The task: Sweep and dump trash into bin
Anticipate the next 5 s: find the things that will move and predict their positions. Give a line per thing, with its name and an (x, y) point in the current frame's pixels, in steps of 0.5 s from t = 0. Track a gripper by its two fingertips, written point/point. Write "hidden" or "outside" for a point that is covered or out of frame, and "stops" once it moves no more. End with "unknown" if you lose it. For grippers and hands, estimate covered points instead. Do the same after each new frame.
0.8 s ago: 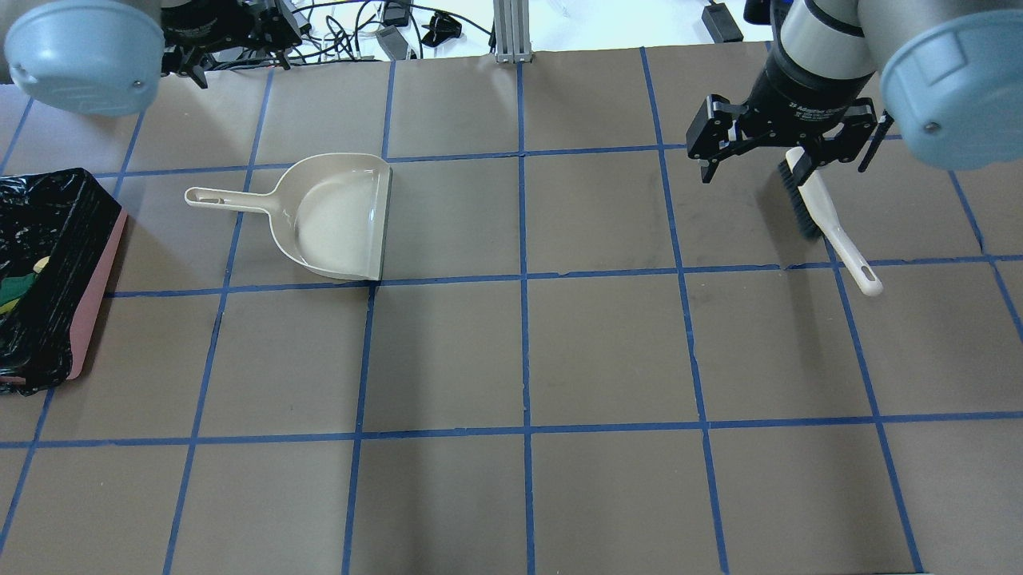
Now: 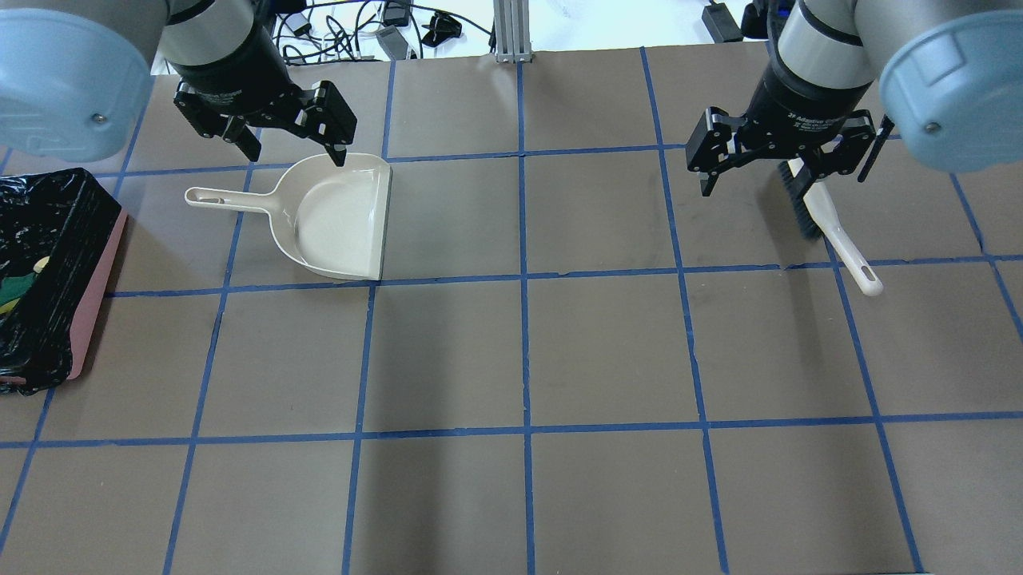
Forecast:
robot's left gripper: (264, 156)/(343, 159) (259, 169)/(336, 176) (262, 178)/(338, 185) (268, 183)/(343, 189) (246, 139)/(323, 132) (174, 86)/(240, 55) (64, 105)/(129, 79) outside/(27, 137) outside outside outside/(10, 167)
robot's right gripper: (707, 189)/(791, 193) (708, 192)/(793, 196) (711, 195)/(798, 199) (712, 198)/(800, 202) (714, 199)/(802, 203) (715, 198)/(804, 202) (718, 191)/(807, 195) (721, 185)/(812, 190) (722, 186)/(814, 190) (717, 192)/(806, 195) (712, 196)/(799, 198)

